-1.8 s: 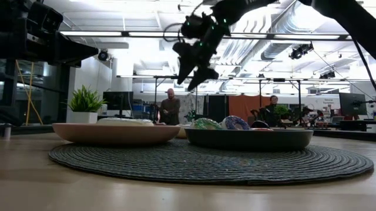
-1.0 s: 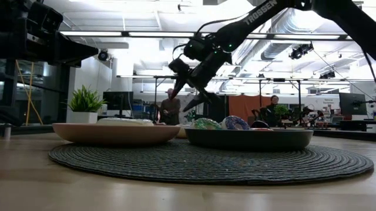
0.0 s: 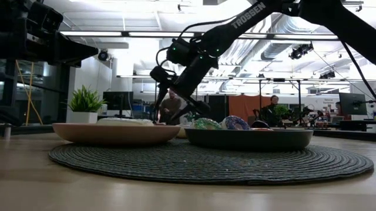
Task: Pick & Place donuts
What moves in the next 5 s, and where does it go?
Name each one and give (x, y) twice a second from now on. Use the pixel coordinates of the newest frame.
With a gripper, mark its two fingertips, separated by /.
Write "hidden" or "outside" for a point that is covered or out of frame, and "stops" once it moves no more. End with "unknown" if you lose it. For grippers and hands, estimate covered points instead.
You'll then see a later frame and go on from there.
pink frosted donut: (156, 130) (156, 130) (156, 130) (156, 130) (156, 130) (152, 129) (147, 129) (141, 128) (133, 126) (129, 124) (127, 123)
pale yellow donut: (186, 131) (186, 131) (186, 131) (186, 131) (186, 130) (185, 128) (184, 125) (182, 121) (184, 129) stops
pink plate: (116, 134) (116, 134) (116, 134) (116, 134) (116, 134) (114, 134) (111, 134) (108, 134) stops
robot's right gripper: (153, 112)/(167, 122) (148, 111)/(163, 122) (147, 116)/(161, 128) (151, 119)/(166, 130) (150, 120)/(164, 131) (139, 123)/(152, 135) (136, 122)/(149, 134) (138, 124)/(146, 131) (133, 117)/(139, 123) (131, 113)/(136, 119) (132, 115)/(137, 120)

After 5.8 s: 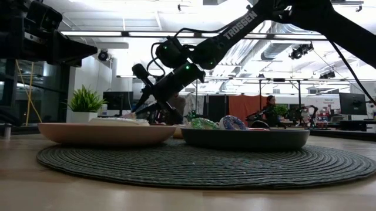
pink frosted donut: (125, 123) (133, 109) (131, 89) (119, 86) (105, 96) (83, 110) (64, 115) (56, 117) stops
pink plate: (107, 134) (107, 134) (107, 134) (107, 134) (107, 134) (107, 134) (92, 134) (86, 134) stops
white frosted donut: (119, 125) (119, 125) (119, 125) (119, 125) (119, 125) (119, 125) (110, 125) (106, 125) stops
robot's right gripper: (131, 111)/(132, 113) (140, 99)/(140, 100) (144, 75)/(144, 75) (131, 57)/(131, 57) (122, 71)/(122, 71) (100, 87)/(100, 88) (91, 91)/(91, 91) (81, 101)/(82, 103) (74, 93)/(89, 111) (73, 79)/(91, 104) (107, 69)/(123, 89)

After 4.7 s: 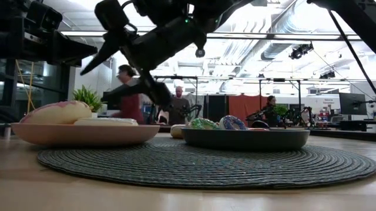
pink frosted donut: (56, 117) (56, 117) (56, 117) (56, 117) (56, 117) (56, 117) (55, 117) (52, 116) (48, 116) (46, 116) (45, 116)
pink plate: (85, 134) (85, 134) (85, 134) (85, 134) (85, 134) (85, 134) (85, 134) (82, 135) (79, 135) (76, 135) (75, 135)
robot's right gripper: (83, 73)/(100, 96) (135, 78)/(150, 92) (186, 98)/(200, 102) (197, 97)/(210, 102) (204, 104)/(215, 115) (208, 116)/(219, 127) (197, 125)/(209, 136) (188, 122)/(199, 134) (186, 120)/(197, 133) (184, 124)/(195, 137) (185, 126)/(193, 135)

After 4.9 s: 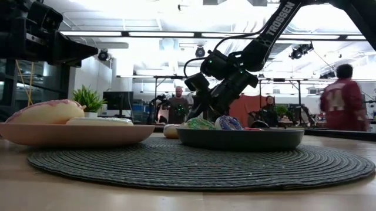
pale yellow donut: (179, 131) (178, 130) (175, 110) (161, 77) (149, 83) (118, 98) (99, 101) (103, 108) (107, 115) stops
robot's right gripper: (185, 126)/(193, 135) (184, 125)/(189, 131) (179, 107)/(182, 113) (165, 71)/(168, 79) (158, 78)/(163, 85) (125, 87)/(130, 95) (106, 96)/(112, 103) (115, 103)/(121, 110) (118, 117)/(124, 123) (115, 115)/(126, 126) (110, 105)/(124, 121)

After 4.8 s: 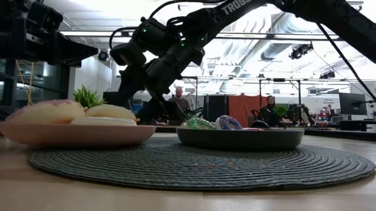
robot's right gripper: (112, 110)/(126, 125) (110, 103)/(124, 119) (110, 97)/(121, 114) (117, 84)/(124, 97) (110, 66)/(114, 74) (150, 57)/(154, 65) (205, 73)/(207, 80) (240, 84)/(240, 91) (256, 83)/(257, 92) (269, 66)/(266, 77) (289, 45)/(279, 60)

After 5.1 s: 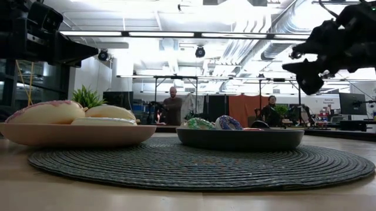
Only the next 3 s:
robot's right gripper: (292, 50)/(283, 65) (293, 54)/(286, 68) (292, 48)/(286, 60) (289, 54)/(289, 55) (299, 55)/(299, 55) (295, 57)/(295, 57) (295, 57)/(295, 57)

